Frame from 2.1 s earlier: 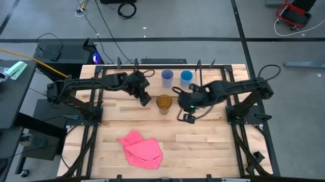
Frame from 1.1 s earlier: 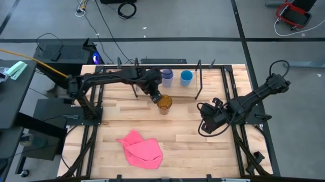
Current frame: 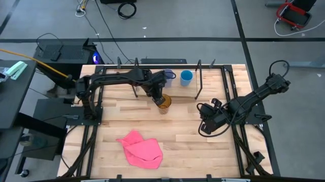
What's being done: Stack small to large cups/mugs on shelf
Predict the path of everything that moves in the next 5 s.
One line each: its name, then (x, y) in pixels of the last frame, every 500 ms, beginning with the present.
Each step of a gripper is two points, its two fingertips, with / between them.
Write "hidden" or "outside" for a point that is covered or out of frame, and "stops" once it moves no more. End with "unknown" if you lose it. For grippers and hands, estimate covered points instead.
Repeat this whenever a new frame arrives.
amber translucent cup: (164, 104) (162, 103) (158, 98) (151, 89) (145, 80) (145, 78) (147, 77) stops
robot's left gripper: (157, 97)/(160, 100) (157, 98)/(159, 100) (158, 98)/(158, 98) (152, 86)/(152, 86) (144, 71)/(144, 71) (145, 70)/(145, 70) (148, 69)/(148, 69) (148, 68)/(148, 68) stops
robot's right gripper: (201, 118)/(202, 115) (201, 118)/(202, 115) (200, 117)/(202, 115) (200, 117)/(201, 114) (197, 114)/(198, 112) (193, 102)/(194, 100) (191, 104)/(192, 103) (189, 105)/(190, 104) stops

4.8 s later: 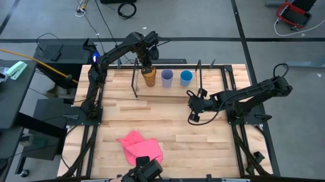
robot's left gripper: (150, 67)/(150, 68) (149, 67)/(149, 68) (147, 67)/(148, 70) (146, 68)/(147, 71) (148, 64)/(149, 67) (146, 63)/(148, 67) (143, 64)/(145, 68) (138, 77)/(139, 82) (148, 98)/(147, 104) (146, 108)/(145, 113) (130, 109)/(128, 114)
robot's right gripper: (188, 105)/(189, 104) (188, 106)/(189, 104) (188, 106)/(189, 104) (188, 106)/(189, 104) (188, 106)/(189, 104) (188, 106)/(189, 105) (187, 110)/(187, 108) (199, 106)/(199, 105) (206, 122)/(206, 120) (206, 132)/(205, 131) (202, 130)/(201, 129)

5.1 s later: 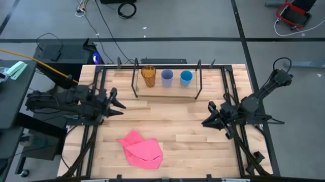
robot's left gripper: (127, 108)/(124, 113) (113, 106)/(111, 112) (108, 106)/(105, 111) (113, 108)/(111, 113) (118, 110)/(115, 115) (120, 111)/(117, 116) (122, 112)/(119, 117) (124, 113)/(121, 118) (127, 109)/(126, 114) stops
robot's right gripper: (202, 127)/(201, 125) (215, 112)/(214, 110) (223, 106)/(222, 105) (231, 101)/(230, 99) (239, 95)/(237, 94) (242, 94)/(240, 92) (221, 114)/(219, 112) (214, 121)/(213, 120) (204, 106)/(204, 104) stops

